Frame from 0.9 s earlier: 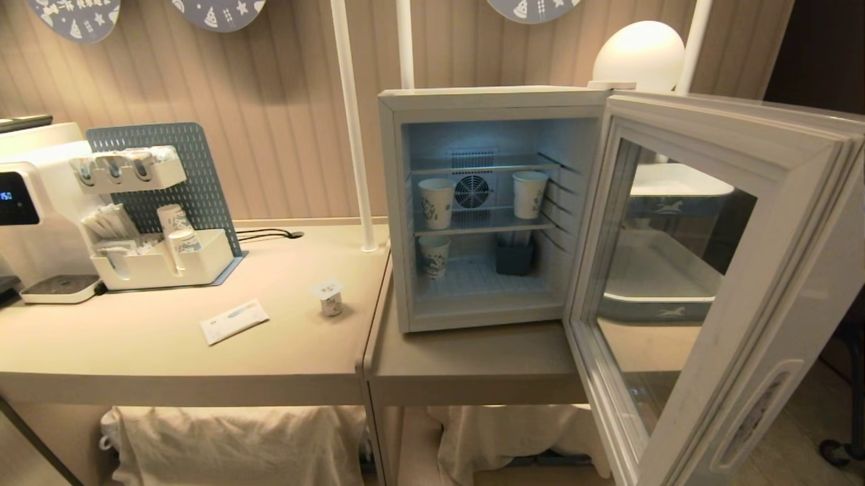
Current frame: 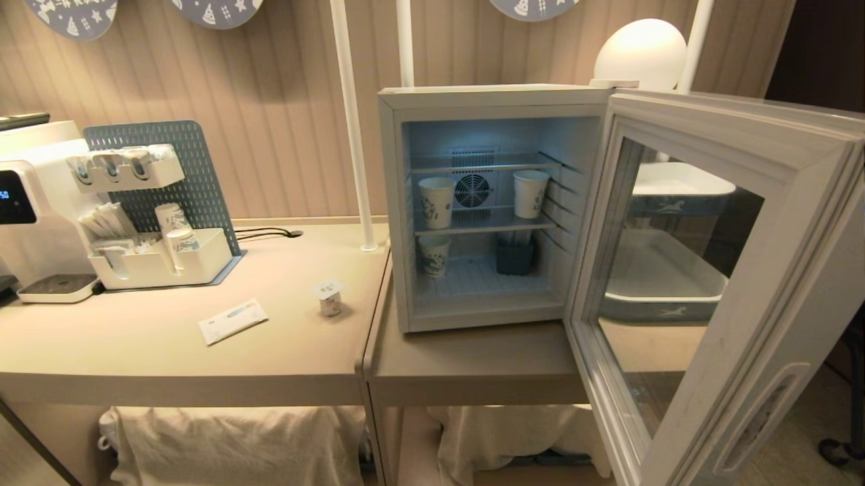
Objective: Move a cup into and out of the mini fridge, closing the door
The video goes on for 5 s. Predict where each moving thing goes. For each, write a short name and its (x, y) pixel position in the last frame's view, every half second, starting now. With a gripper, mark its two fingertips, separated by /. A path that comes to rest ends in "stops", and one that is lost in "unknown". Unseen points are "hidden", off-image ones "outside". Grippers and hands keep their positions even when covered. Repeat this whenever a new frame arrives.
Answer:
mini fridge glass door: (689, 274) (682, 274) (549, 248) (517, 232) (505, 221) stops
robot's right gripper: (742, 276)/(743, 276) (656, 271)/(656, 272) (570, 263)/(571, 263) (509, 238)/(510, 238) (530, 232)/(531, 232) (749, 194)/(751, 194) outside outside outside outside outside

